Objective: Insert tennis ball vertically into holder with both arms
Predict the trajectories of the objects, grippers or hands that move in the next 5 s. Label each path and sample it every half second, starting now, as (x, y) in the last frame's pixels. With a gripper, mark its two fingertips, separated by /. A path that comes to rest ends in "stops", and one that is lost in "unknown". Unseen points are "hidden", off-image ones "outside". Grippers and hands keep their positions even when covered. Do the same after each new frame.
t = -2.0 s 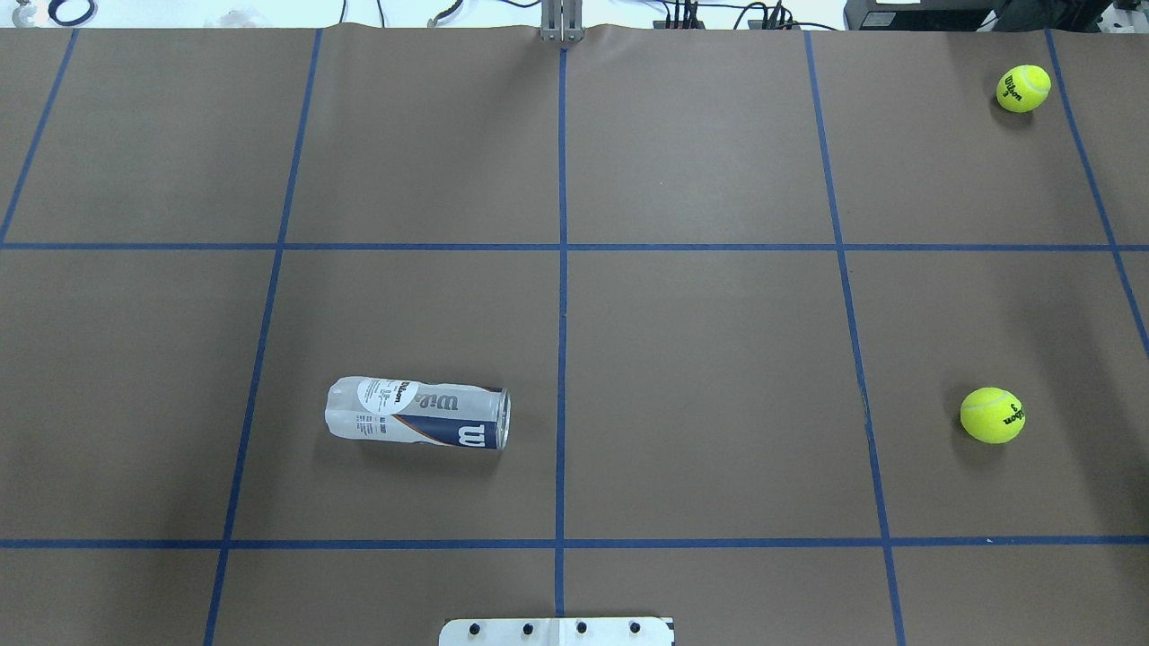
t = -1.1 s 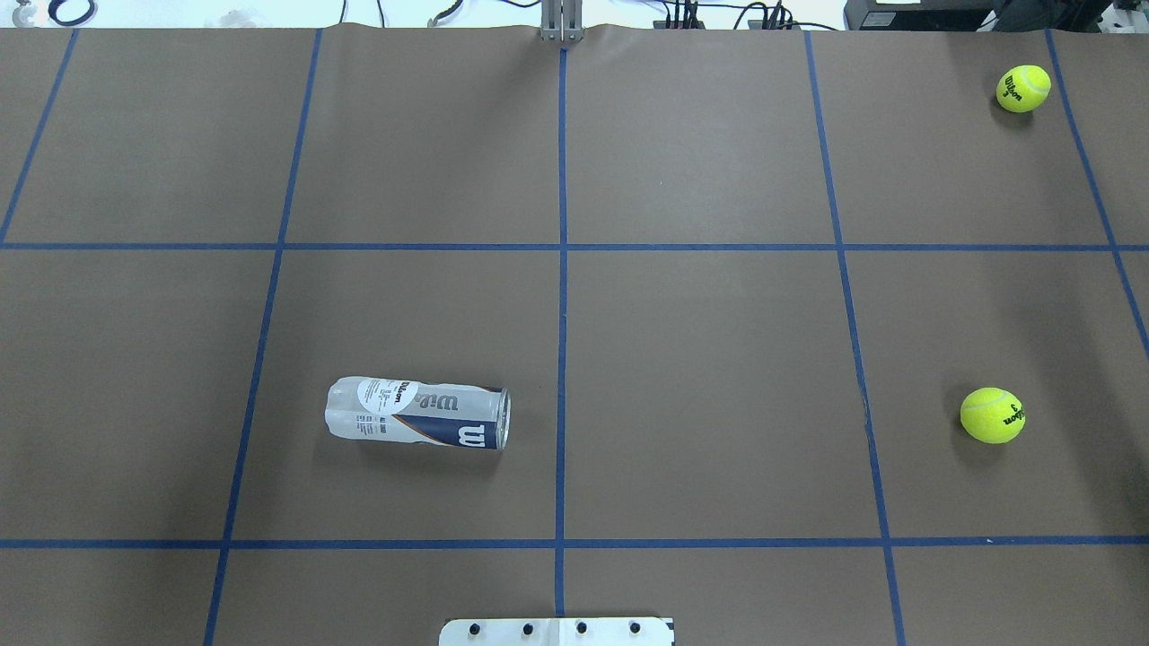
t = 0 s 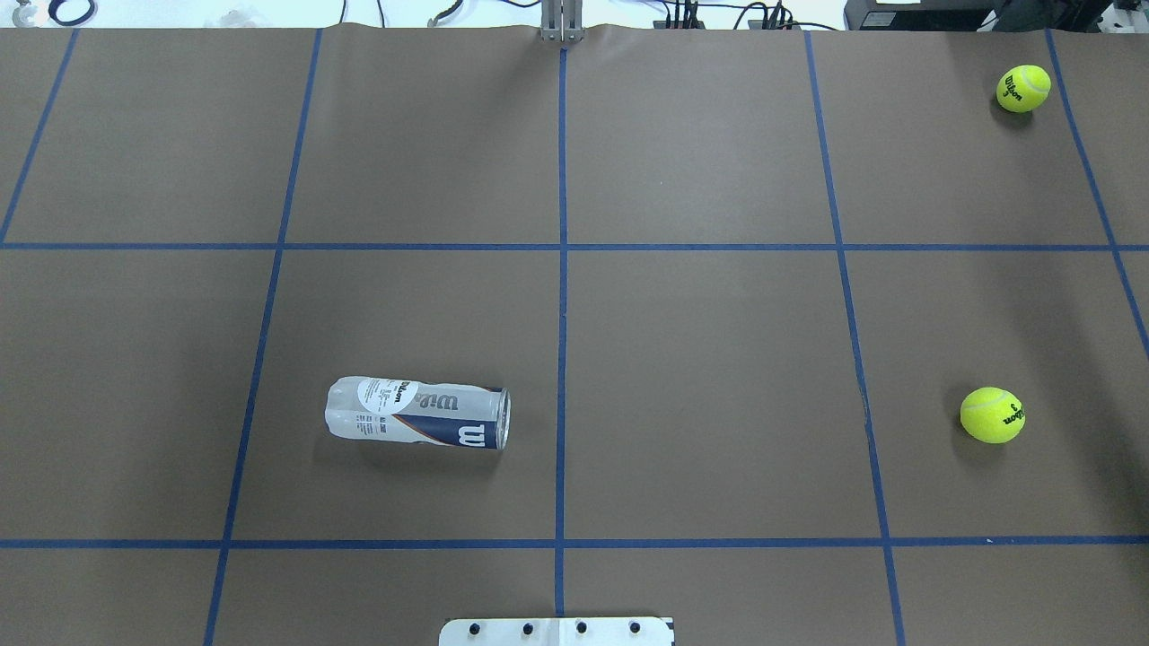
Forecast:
robot's left gripper: outside outside/(17, 116) (197, 91)/(224, 155) (347, 205)/(361, 273) (403, 272)/(407, 342) (453, 302)/(455, 374) (479, 347)/(474, 419) (489, 376)/(482, 448) (491, 389)/(484, 459) (499, 393)/(492, 461) (498, 398)/(492, 465)

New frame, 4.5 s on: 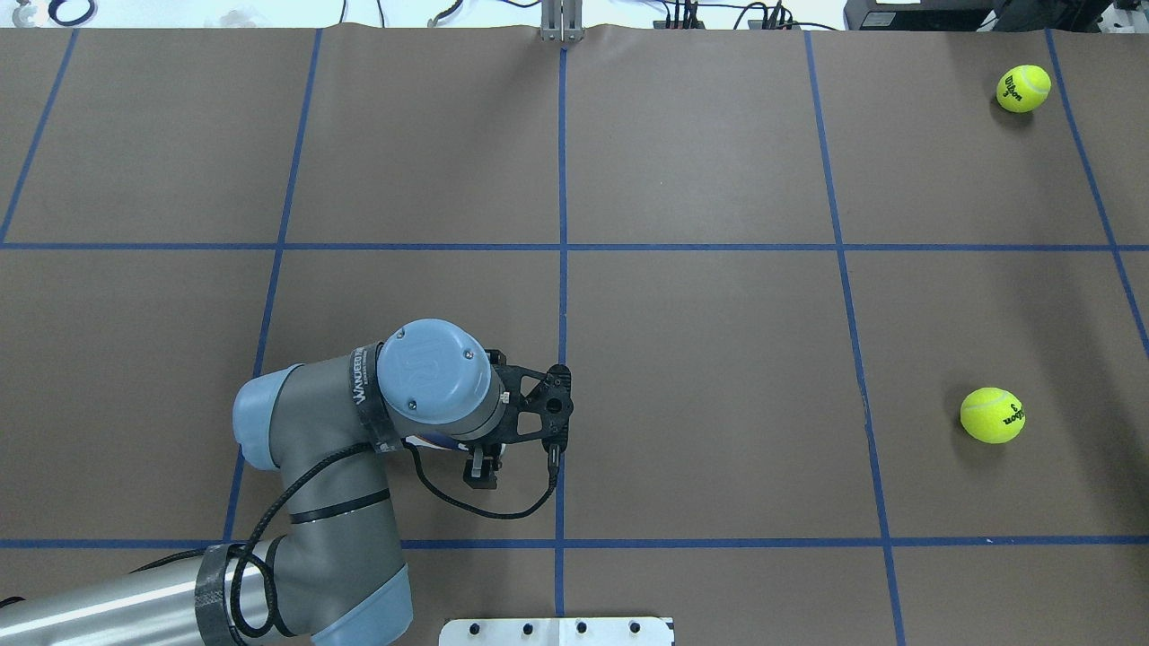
clear Wilson tennis ball can: (418, 415) (420, 415) (423, 415) (448, 389) (501, 334) (577, 295) (620, 247) (612, 233) (592, 228) (577, 225) (578, 229)
robot's left gripper: (499, 393)/(492, 462) (498, 398)/(492, 465) (499, 401)/(493, 460) (531, 385)/(526, 443) (588, 302)/(587, 367) (654, 240)/(661, 313) (680, 187)/(698, 260) (627, 115)/(661, 178) (581, 138)/(615, 191) (576, 158)/(610, 206) (579, 162)/(612, 210)
robot's right gripper: outside outside outside outside outside outside outside outside outside (1114, 219)/outside (1031, 314)/(1105, 330)

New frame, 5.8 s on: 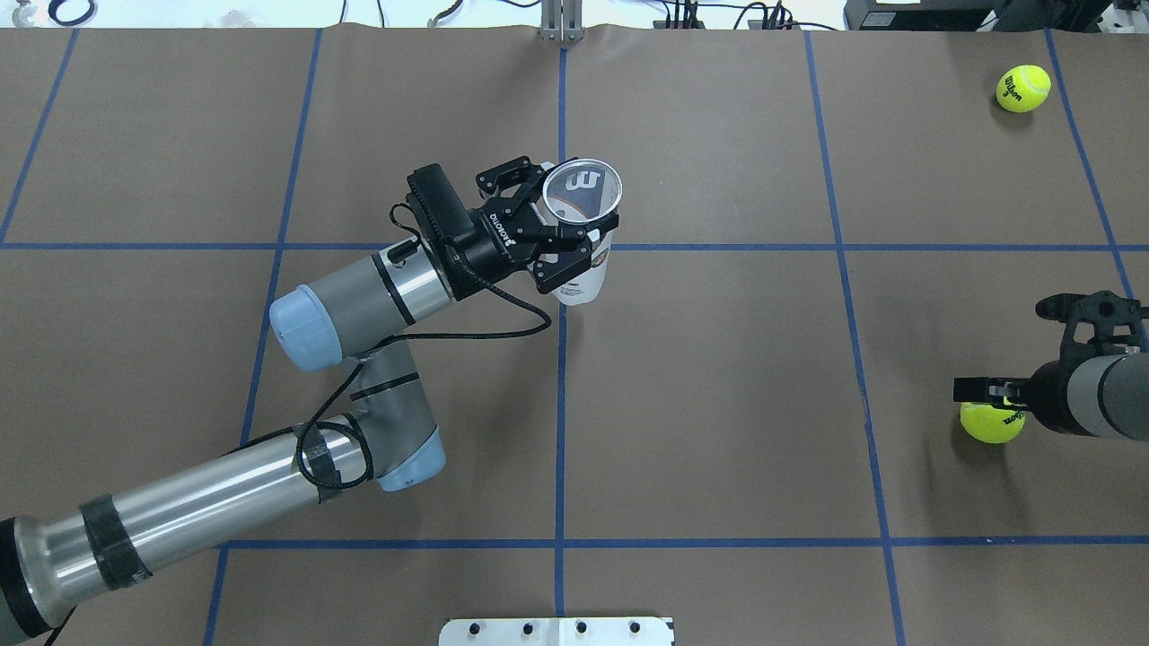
clear Wilson tennis ball can: (580, 235) (580, 235) (578, 243) (575, 255) (573, 265) (572, 271) (571, 279) (568, 285) stops
yellow tennis ball: (991, 415) (991, 415) (991, 415) (987, 413) (975, 408) (935, 359) (889, 275) (814, 208) (725, 171) (661, 168) (605, 183)
robot's left gripper: (581, 167)/(615, 215) (581, 168)/(615, 216) (580, 176)/(613, 223) (577, 193)/(609, 240) (577, 204)/(609, 251) (577, 207)/(608, 254) (573, 216)/(604, 267) (569, 215)/(601, 271) (567, 217)/(600, 275) (562, 221)/(596, 280) (559, 226)/(593, 285)
robot's right gripper: (959, 390)/(1032, 397) (961, 409)/(1033, 414) (952, 420)/(1023, 423) (949, 422)/(1017, 424) (947, 420)/(998, 421) (895, 371)/(942, 375) (858, 280)/(902, 290) (778, 199)/(831, 217) (684, 173)/(741, 198) (618, 168)/(678, 193) (559, 176)/(618, 200)

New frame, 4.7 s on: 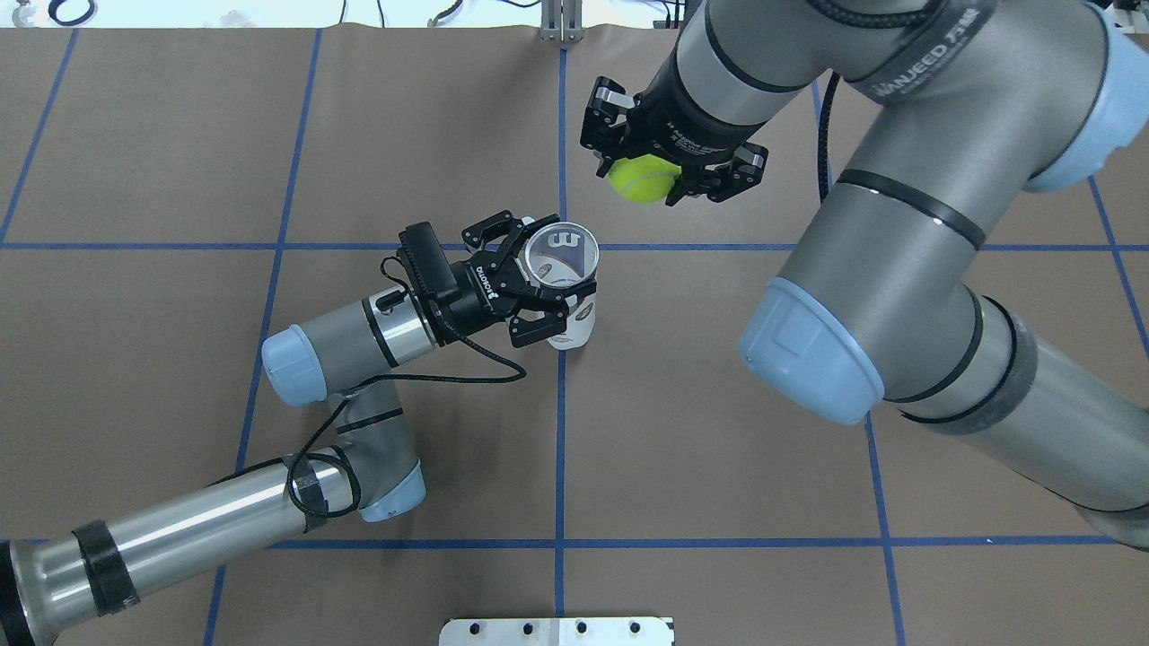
yellow tennis ball: (643, 169) (587, 190) (564, 219) (564, 243) (564, 266) (564, 291) (564, 307) stops
robot's right gripper: (604, 171)/(664, 196) (543, 184)/(602, 206) (531, 225)/(587, 244) (536, 248)/(592, 266) (522, 245)/(604, 271) (533, 233)/(617, 258) (658, 166)/(742, 180) (829, 99)/(906, 101) (932, 80)/(998, 76) (998, 101)/(1060, 93) (1007, 109)/(1072, 98)

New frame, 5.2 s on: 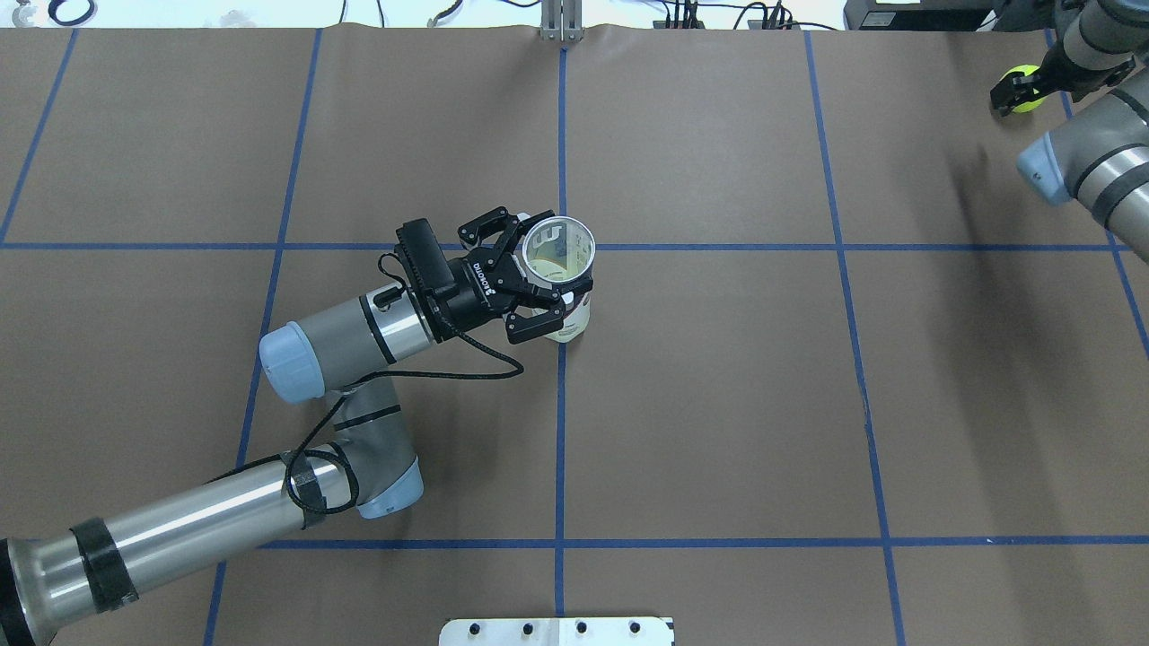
yellow tennis ball: (1022, 88) (1022, 88) (1022, 88) (1021, 88) (1019, 87) (1010, 73) (1001, 58) (992, 44) (932, 30) (857, 31) (745, 79)
robot's right gripper: (1002, 110)/(1068, 97) (1000, 112)/(1066, 92) (1000, 102)/(1066, 80) (991, 94)/(1058, 71) (988, 98)/(1052, 74) (1003, 98)/(1046, 82) (998, 76)/(1041, 60) (975, 52)/(1019, 38) (924, 27)/(969, 19) (839, 23)/(885, 28) (716, 71)/(766, 87)

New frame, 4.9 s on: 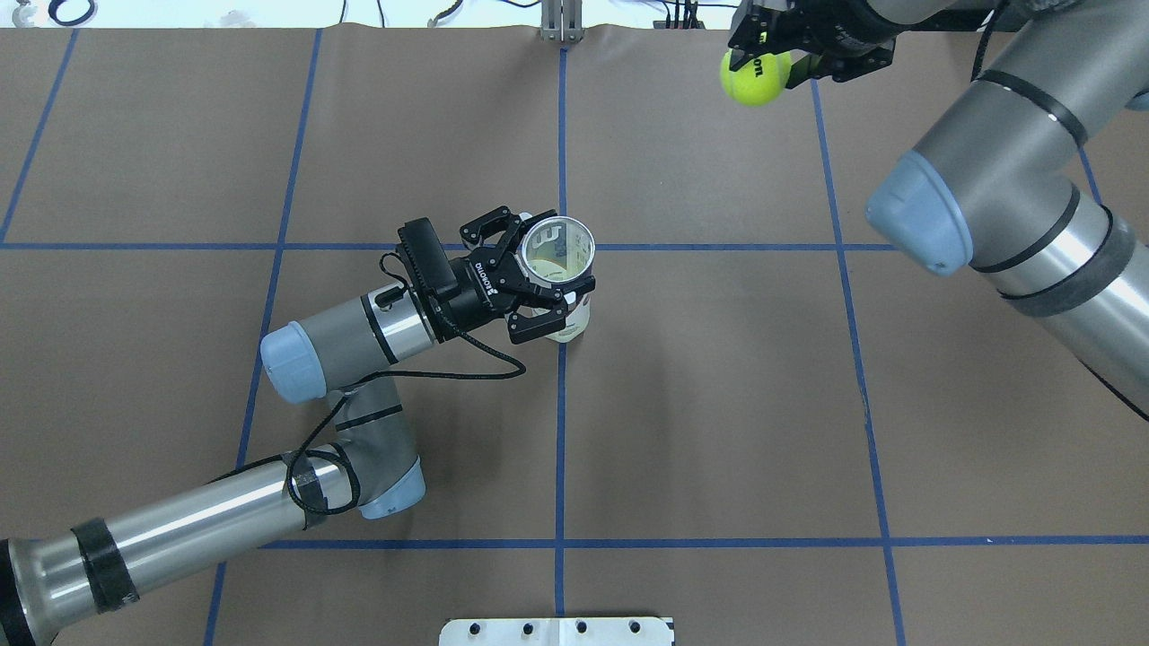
yellow tennis ball: (756, 72) (660, 134) (590, 189) (578, 227) (565, 264) (563, 268) (561, 272) stops
robot's left gripper: (558, 218)/(593, 279) (558, 219)/(593, 280) (559, 220)/(594, 281) (559, 220)/(594, 281) (559, 220)/(594, 280) (559, 219)/(594, 279) (559, 215)/(594, 276) (565, 205)/(601, 268) (565, 168)/(604, 236) (526, 97)/(566, 165) (435, 18)/(474, 82)
robot's right gripper: (732, 65)/(782, 80) (605, 130)/(659, 149) (555, 189)/(610, 204) (536, 208)/(592, 222) (520, 206)/(607, 227) (519, 205)/(607, 226) (576, 167)/(664, 185) (734, 107)/(820, 111) (920, 82)/(1003, 71) (1103, 91)/outside outside

